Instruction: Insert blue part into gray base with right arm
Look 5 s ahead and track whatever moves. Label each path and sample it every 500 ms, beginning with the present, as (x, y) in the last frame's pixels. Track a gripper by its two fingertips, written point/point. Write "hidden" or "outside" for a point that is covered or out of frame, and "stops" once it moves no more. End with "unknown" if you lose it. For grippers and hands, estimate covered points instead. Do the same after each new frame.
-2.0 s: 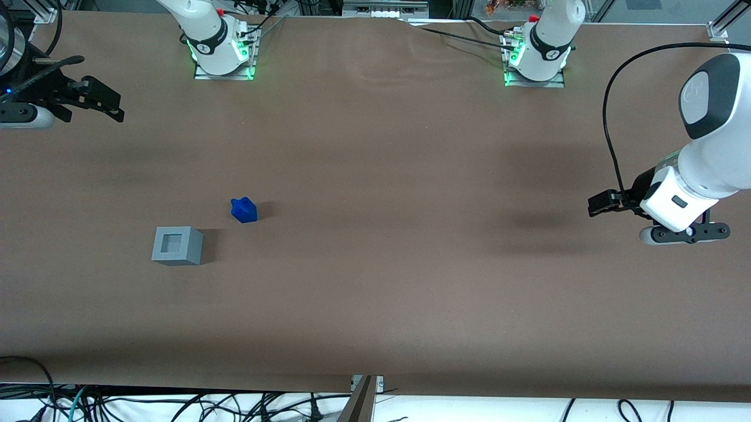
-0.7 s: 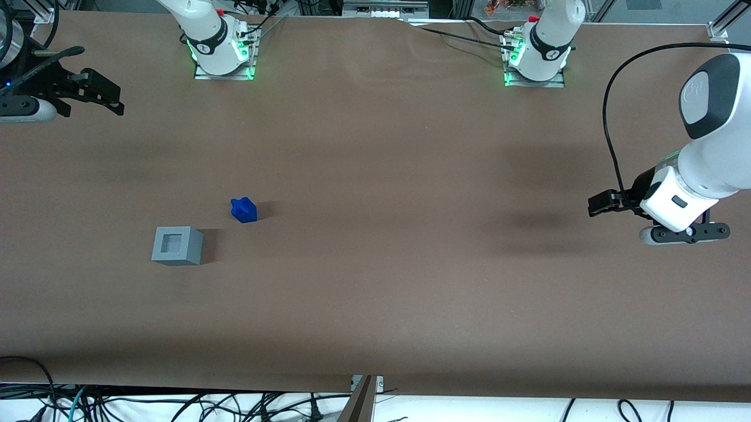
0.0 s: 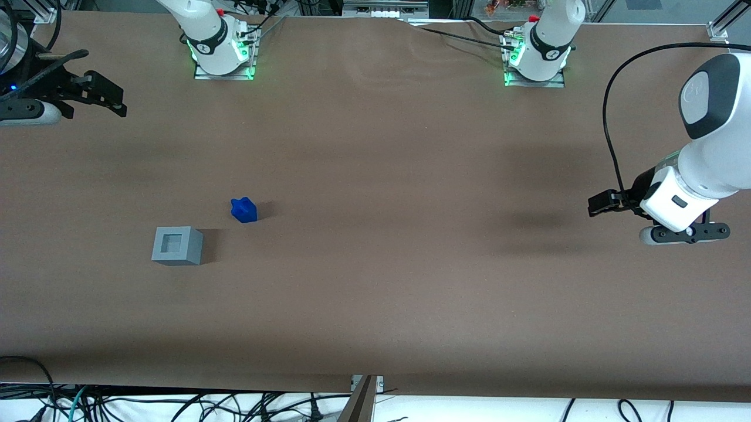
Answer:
gripper: (74, 114)/(122, 112) (76, 118)/(124, 116) (79, 123)/(126, 120) (79, 125)/(126, 123) (81, 127)/(128, 125) (81, 127)/(128, 125) (110, 148)/(153, 146) (183, 189)/(219, 187) (215, 207)/(246, 205) (225, 207)/(256, 204) (228, 207)/(258, 204)

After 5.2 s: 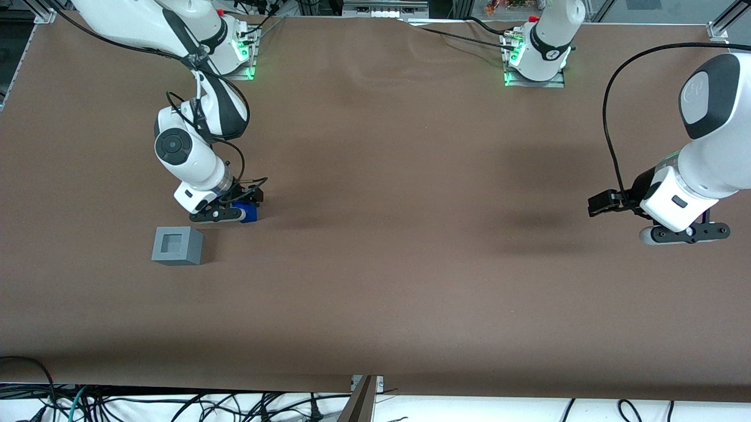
blue part: (244, 210) (220, 218) (194, 226) (160, 243) stops
gripper: (229, 207)/(257, 205) (228, 212)/(244, 211) (180, 224)/(200, 222) (147, 242)/(166, 241) (146, 241)/(165, 240) (151, 237)/(169, 236) (149, 237)/(167, 237) (150, 238)/(168, 238) (154, 241)/(172, 241) (145, 244)/(176, 243) (113, 231)/(152, 229)

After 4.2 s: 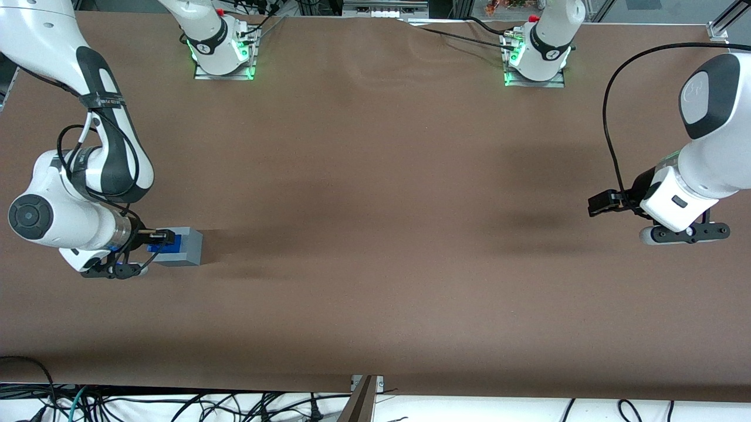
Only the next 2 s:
gripper: (154, 242)/(172, 241) (136, 248)/(171, 247) (94, 198)/(137, 196) (93, 167)/(136, 165) (89, 164)/(133, 162)

